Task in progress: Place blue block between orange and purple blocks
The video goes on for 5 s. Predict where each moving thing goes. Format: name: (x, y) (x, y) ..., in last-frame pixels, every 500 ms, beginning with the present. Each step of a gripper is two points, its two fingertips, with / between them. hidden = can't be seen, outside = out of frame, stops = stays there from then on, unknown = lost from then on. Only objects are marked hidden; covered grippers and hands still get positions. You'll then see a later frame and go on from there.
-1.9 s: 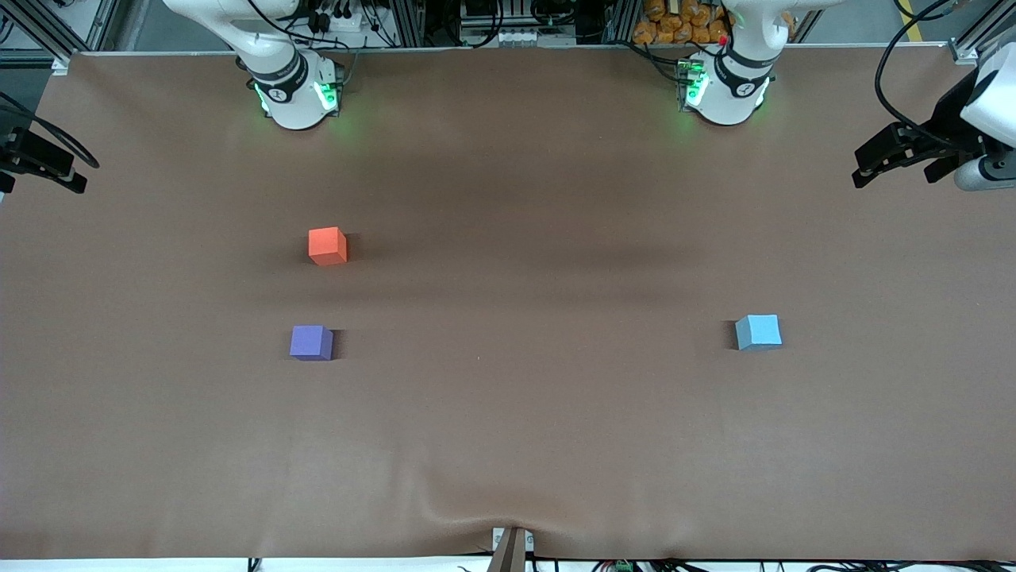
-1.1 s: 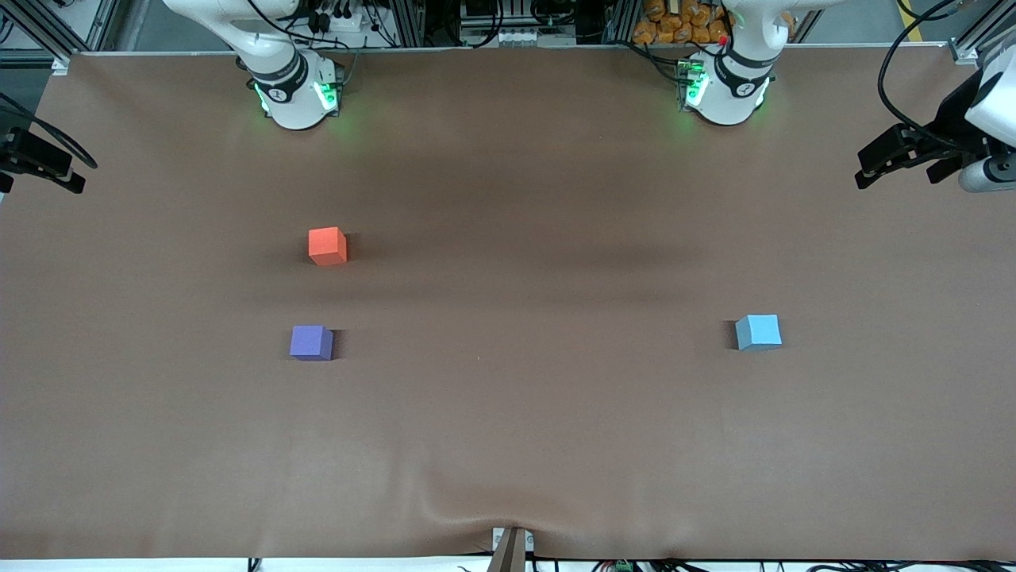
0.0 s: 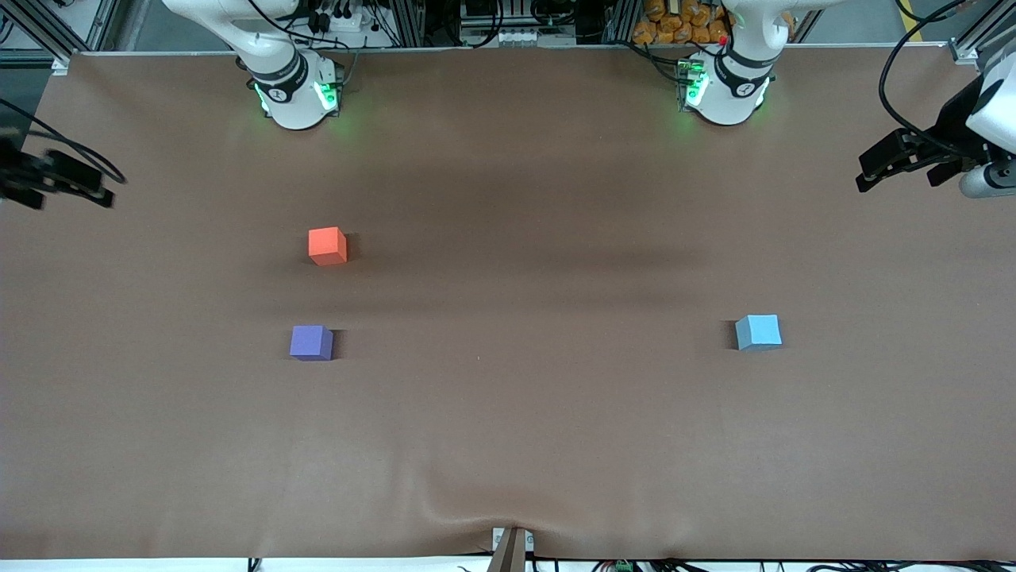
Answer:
robot's left gripper: (862, 187)/(927, 180) (865, 187)/(931, 180) (866, 187)/(931, 180) (849, 233)/(909, 225) (792, 319)/(842, 313) (753, 333)/(797, 330) (746, 333)/(789, 331) (739, 335)/(781, 333) (745, 336)/(770, 335) (683, 335)/(707, 338) (567, 315)/(593, 317)
robot's right gripper: (46, 203)/(110, 201) (89, 234)/(151, 230) (87, 234)/(149, 230) (80, 250)/(143, 245) (97, 293)/(159, 289) (128, 313)/(188, 307) (132, 318)/(191, 313) (134, 318)/(190, 313) (142, 317)/(190, 316) (155, 321)/(203, 319) (171, 317)/(219, 315)

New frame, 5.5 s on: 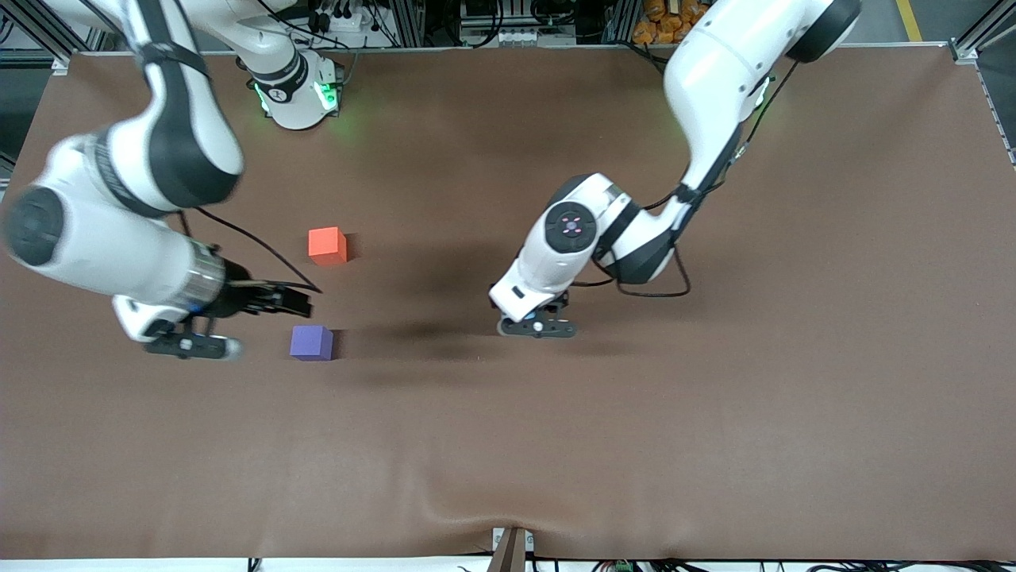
light blue block: hidden hidden hidden hidden (476, 302) (476, 302) (476, 302) hidden hidden hidden (392, 317)
robot's left gripper: (504, 310)/(530, 311) (466, 302)/(492, 302) (464, 304)/(488, 304) (460, 299)/(485, 299) (489, 320)/(533, 314) (648, 343)/(700, 328) (781, 345)/(840, 331) (868, 311)/(934, 304) (886, 288)/(955, 281) (898, 252)/(967, 245) (883, 236)/(952, 230)
robot's right gripper: (263, 310)/(311, 312) (329, 330)/(374, 331) (333, 327)/(377, 327) (352, 321)/(397, 318) (359, 316)/(402, 313) (396, 302)/(439, 297) (430, 311)/(471, 296) (449, 315)/(488, 299) (454, 312)/(489, 300) (459, 312)/(480, 307) (360, 317)/(384, 318)

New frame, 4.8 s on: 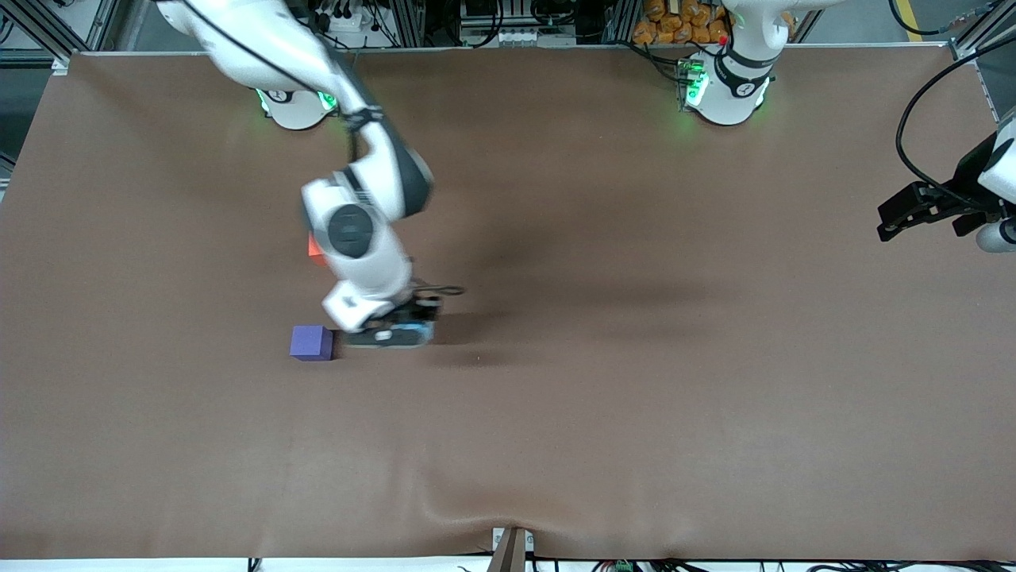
light blue block: (408, 326) (356, 299) (307, 275) (319, 293) stops
robot's left gripper: (884, 236)/(953, 230) (866, 222)/(932, 218) (858, 190)/(923, 187) (860, 187)/(925, 183) (859, 189)/(925, 185) stops
robot's right gripper: (398, 322)/(422, 322) (315, 282)/(338, 282) (290, 276)/(313, 276) (306, 295)/(328, 295) (305, 296)/(327, 296) (296, 295)/(334, 295) (241, 291)/(286, 293) (110, 247)/(165, 245) (33, 187)/(98, 184) (27, 176)/(92, 174) (27, 176)/(94, 173)

